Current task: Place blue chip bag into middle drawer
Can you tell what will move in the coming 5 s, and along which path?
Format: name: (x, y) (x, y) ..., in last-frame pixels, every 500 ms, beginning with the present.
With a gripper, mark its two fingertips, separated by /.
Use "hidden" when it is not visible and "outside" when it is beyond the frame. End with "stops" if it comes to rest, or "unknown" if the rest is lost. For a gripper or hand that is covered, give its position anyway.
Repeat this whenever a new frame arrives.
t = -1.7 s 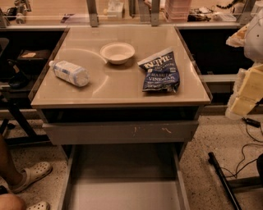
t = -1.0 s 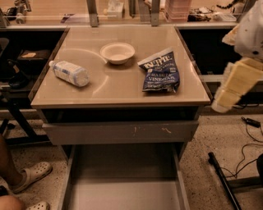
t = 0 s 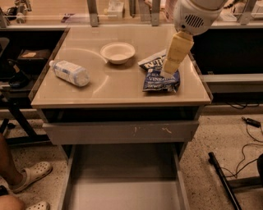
blue chip bag: (161, 71) (161, 71) (161, 71) (161, 71) (161, 72) (161, 72) (161, 73) (162, 74) (163, 74) (167, 76) (175, 83)
robot gripper with yellow fingers: (166, 76)/(172, 30) (161, 79)/(168, 38) (157, 82)/(164, 47) (155, 85)/(161, 54) (156, 88)/(161, 58) (156, 90)/(161, 61) (158, 88)/(161, 70) (159, 85)/(161, 77) (161, 84)/(163, 77) (165, 86)/(167, 79) (173, 94)/(175, 86)

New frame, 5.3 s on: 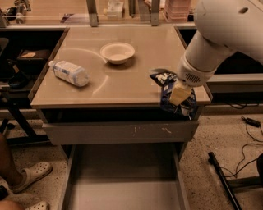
blue chip bag: (176, 93) (176, 96) (176, 112) (170, 129) (167, 135) (145, 155) (127, 173) (125, 176) (121, 185) (117, 187) (115, 188)
robot gripper with yellow fingers: (173, 105)/(175, 96) (173, 108)/(175, 99) (173, 124)/(174, 116) (166, 142)/(168, 133) (164, 148)/(166, 139) (143, 168)/(145, 159) (125, 185)/(127, 177) (123, 188)/(125, 180) (118, 196)/(120, 188) (115, 198)/(117, 190) (113, 199)/(115, 192)

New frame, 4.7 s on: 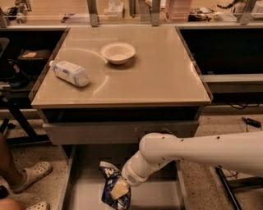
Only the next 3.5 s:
blue chip bag: (116, 187) (115, 188) (113, 187) (110, 184) (108, 183) stops
robot gripper with yellow fingers: (113, 198)/(115, 191) (113, 199)/(115, 192) (110, 197)/(112, 190) (107, 193)/(109, 187) (105, 192)/(107, 186) (104, 193)/(106, 187) (104, 193)/(106, 186) (103, 194)/(106, 185)

